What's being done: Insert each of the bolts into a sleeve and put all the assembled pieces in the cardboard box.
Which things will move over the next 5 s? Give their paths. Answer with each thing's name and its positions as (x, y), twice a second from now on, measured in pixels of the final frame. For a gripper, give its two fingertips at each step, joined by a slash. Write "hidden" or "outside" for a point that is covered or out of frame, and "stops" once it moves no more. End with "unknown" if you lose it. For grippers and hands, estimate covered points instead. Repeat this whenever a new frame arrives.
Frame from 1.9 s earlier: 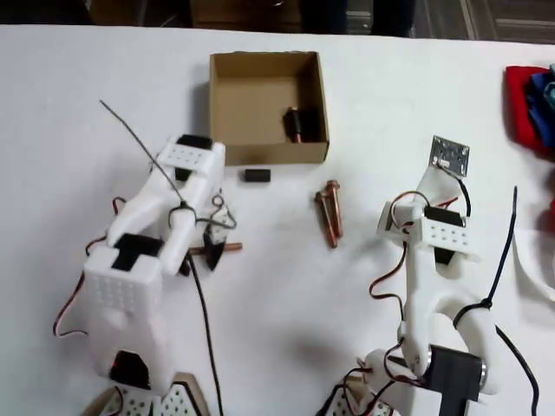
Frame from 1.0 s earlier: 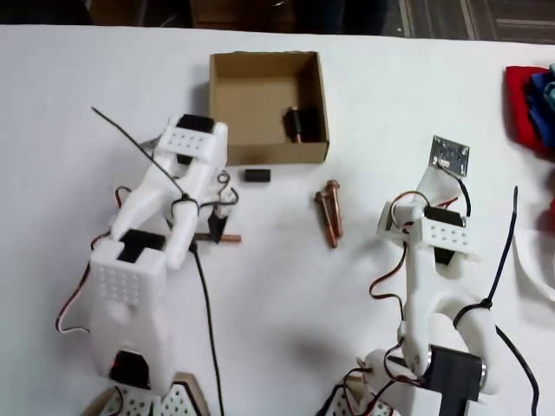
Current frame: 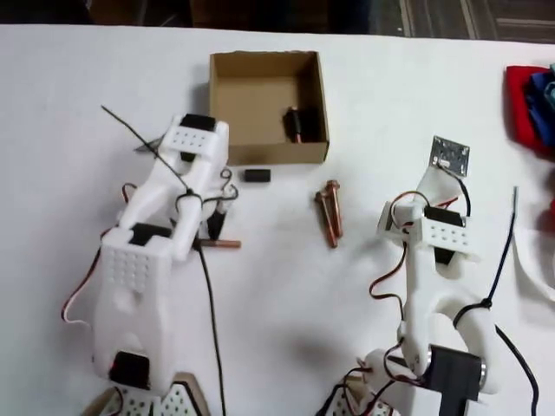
copper bolt: (211, 244) (212, 243) (201, 245) (200, 246) (201, 244) (201, 244) (210, 242) (230, 216) (243, 157) (247, 155) (276, 156)
black sleeve: hidden hidden hidden hidden hidden hidden hidden hidden hidden (324, 212) (303, 214)
left gripper: (196, 248)/(213, 241) (199, 246)/(213, 241) (197, 245)/(206, 247) (196, 247)/(205, 249) (196, 234)/(208, 236) (196, 236)/(207, 238) (206, 232)/(216, 235) (222, 204)/(235, 206) (223, 145)/(241, 144) (226, 142)/(246, 141) (255, 141)/(277, 142)
right gripper: (399, 231)/(413, 234) (399, 231)/(413, 234) (403, 232)/(417, 236) (403, 232)/(417, 236) (403, 232)/(417, 236) (403, 232)/(417, 236) (400, 229)/(414, 233) (380, 225)/(393, 227) (340, 224)/(354, 224) (315, 209)/(332, 207) (295, 212)/(311, 208)

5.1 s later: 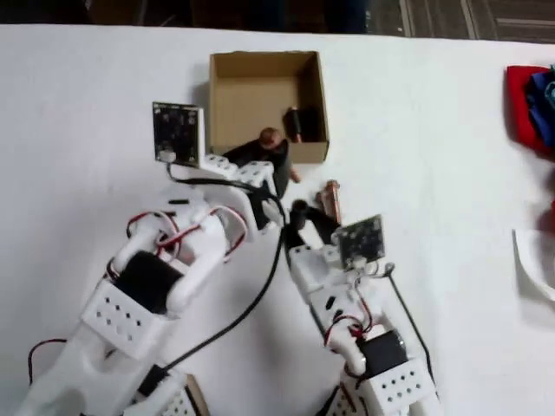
copper bolt: (282, 157) (285, 177) (285, 190) (292, 200) (305, 212) (318, 221) (327, 215) (329, 181) (315, 130) (297, 116) hidden
black sleeve: (298, 214) (297, 216) (296, 217) (298, 218) (305, 220) (317, 223) (326, 212) (329, 188) hidden hidden hidden
left gripper: (261, 141)/(283, 142) (265, 160)/(287, 163) (265, 175)/(287, 177) (274, 184)/(294, 188) (258, 197)/(277, 203) (193, 213)/(214, 219) (154, 232)/(176, 237) (154, 250)/(175, 254) stops
right gripper: (290, 212)/(307, 209) (289, 215)/(305, 210) (288, 215)/(304, 211) (290, 216)/(306, 211) (295, 217)/(312, 213) (305, 218)/(324, 216) (313, 207)/(332, 205) (315, 172)/(334, 168) (306, 126)/(322, 123) (288, 119)/(302, 116) (278, 124)/(293, 121)

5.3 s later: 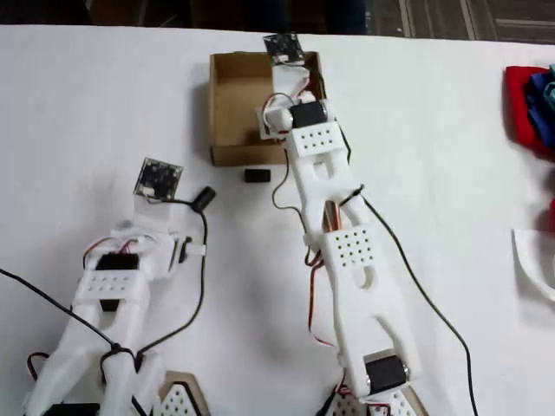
copper bolt: (326, 219) (326, 219) (326, 219) (326, 219) (326, 219) (326, 219) (326, 219) hidden (338, 218) stops
copper bolt: (335, 208) (335, 208) (335, 208) (335, 208) (335, 208) (335, 208) hidden hidden hidden (349, 210) hidden
right gripper: (272, 127)/(287, 124) (273, 127)/(294, 123) (308, 118)/(328, 115) (311, 152)/(330, 148) (314, 186)/(333, 181) (308, 206)/(328, 200) (303, 205)/(324, 200) (310, 206)/(331, 201) (322, 200)/(343, 196) (328, 205)/(349, 202) (331, 208)/(350, 205)

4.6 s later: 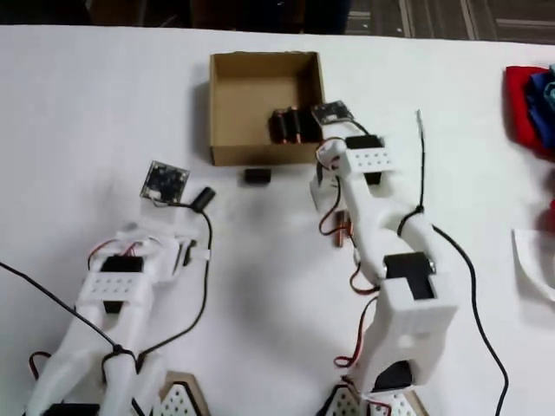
copper bolt: (339, 218) (340, 217) (340, 217) (336, 217) (313, 220) (290, 223) (285, 224) stops
copper bolt: (349, 210) hidden hidden hidden hidden (371, 213) stops
left gripper: (160, 255)/(180, 258) (160, 255)/(180, 258) (160, 255)/(180, 258) (158, 255)/(179, 258) (147, 253)/(170, 255) (137, 252)/(160, 253) (133, 252)/(156, 252) stops
right gripper: (330, 206)/(350, 203) (331, 209)/(350, 206) (333, 211)/(349, 208) (329, 213)/(343, 210) (303, 210)/(317, 205) (277, 207)/(290, 200) (260, 192)/(278, 179) (252, 188)/(268, 171) (250, 186)/(266, 170) stops

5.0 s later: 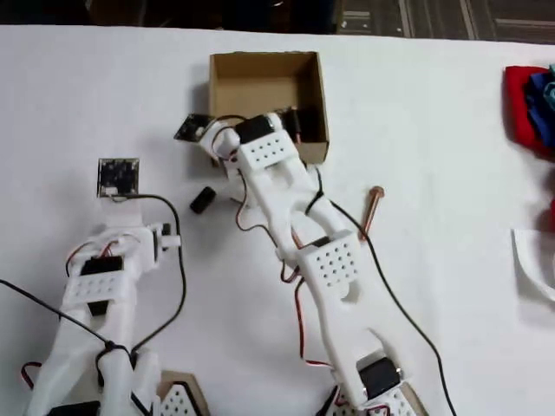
copper bolt: (285, 224) (285, 224) (285, 224) (285, 224) (285, 224) (285, 224) (285, 224) (284, 214) (272, 192) (284, 192) (291, 179)
left gripper: (129, 252)/(152, 251) (129, 252)/(152, 251) (150, 236)/(173, 238) (186, 223)/(211, 225) (219, 215)/(245, 216) (248, 215)/(273, 215) (266, 217)/(291, 216) (277, 210)/(289, 210) (267, 186)/(278, 187) (280, 184)/(291, 186) (286, 169)/(298, 171)
right gripper: (251, 182)/(262, 170) (248, 168)/(259, 157) (345, 124)/(360, 123) (375, 170)/(390, 170) (400, 200)/(415, 201) (420, 205)/(434, 208) (436, 211)/(451, 214) (427, 218)/(441, 221) (403, 236)/(418, 238) (392, 239)/(407, 239) (391, 238)/(406, 238)

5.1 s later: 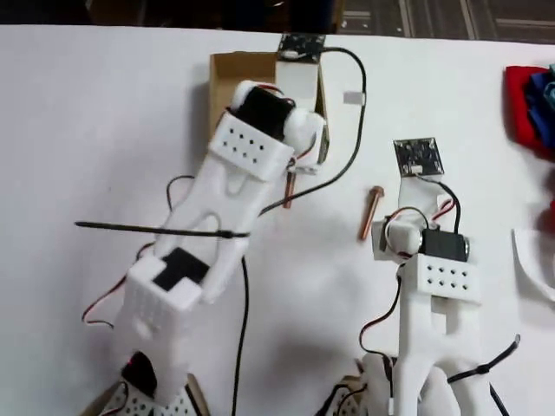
copper bolt: (292, 175) (287, 157) (283, 144) (285, 146) (322, 163) (321, 156) (320, 150) (320, 145) (325, 147) (330, 148) (329, 150)
black sleeve: hidden hidden (372, 208) (337, 201) (330, 189) stops
left gripper: (287, 165)/(298, 167) (278, 143)/(293, 146) (270, 127)/(288, 130) (268, 132)/(290, 137) (307, 144)/(326, 149) (307, 137)/(326, 143) (306, 131)/(325, 136) (307, 126)/(326, 131) (314, 128)/(332, 133) (321, 129)/(338, 135) (319, 131)/(336, 136)
right gripper: (391, 238)/(406, 238) (380, 221)/(396, 221) (364, 206)/(381, 205) (328, 202)/(346, 198) (320, 190)/(338, 185) stops

